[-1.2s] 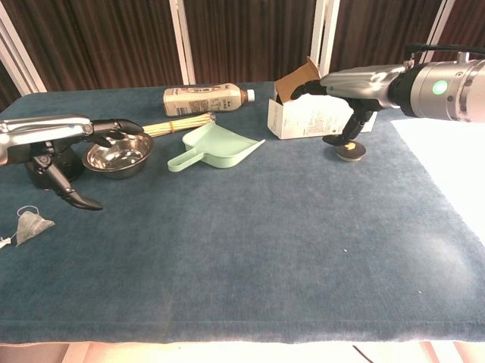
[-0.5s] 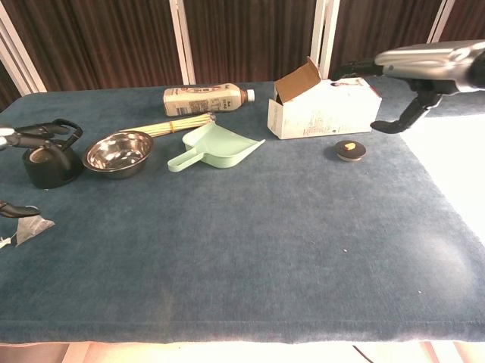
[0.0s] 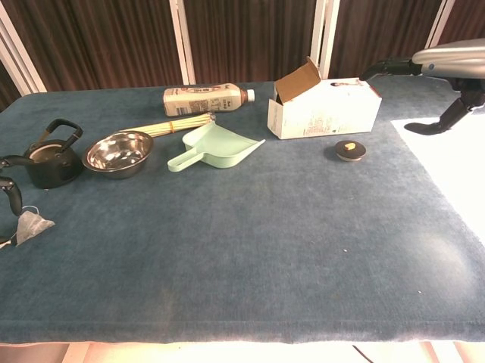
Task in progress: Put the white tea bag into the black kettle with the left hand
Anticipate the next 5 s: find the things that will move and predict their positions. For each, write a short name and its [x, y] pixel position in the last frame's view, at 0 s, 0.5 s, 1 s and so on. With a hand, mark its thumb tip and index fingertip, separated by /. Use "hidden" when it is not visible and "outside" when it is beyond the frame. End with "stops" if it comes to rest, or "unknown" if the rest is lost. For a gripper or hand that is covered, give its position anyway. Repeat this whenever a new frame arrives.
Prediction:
white tea bag with string and tag: [31, 226] [31, 226] [31, 226] [31, 226] [31, 226] [31, 226] [30, 214] [28, 163] [29, 135] [18, 141] [30, 149]
left robot hand: [14, 240]/[18, 213] [7, 244]/[13, 226] [8, 244]/[13, 231] [2, 244]/[5, 236] [0, 245]/[2, 238] outside outside outside outside [0, 76]/[0, 71] [11, 73]/[9, 68]
right robot hand: [405, 126]/[361, 79] [403, 131]/[358, 84] [404, 135]/[360, 90] [404, 135]/[360, 90] [406, 136]/[362, 91] [407, 137]/[363, 92] [408, 134]/[364, 88] [412, 126]/[371, 81] [412, 120]/[375, 75] stops

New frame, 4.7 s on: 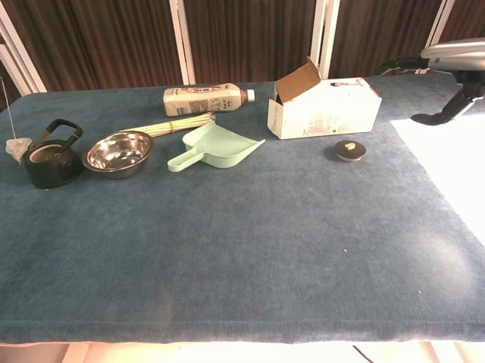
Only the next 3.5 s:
white tea bag with string and tag: [18, 147] [37, 150] [45, 150] [45, 152] [51, 163] [50, 166] stops
left robot hand: [0, 76]/[0, 71] [18, 71]/[15, 67] [21, 75]/[19, 70] [19, 79]/[16, 74] [12, 118]/[12, 113] [1, 161]/[5, 153] outside outside
right robot hand: [411, 117]/[375, 73] [411, 123]/[374, 79] [415, 122]/[377, 79] [412, 124]/[375, 81] [416, 121]/[380, 79] [415, 126]/[376, 83] [425, 121]/[384, 75] outside

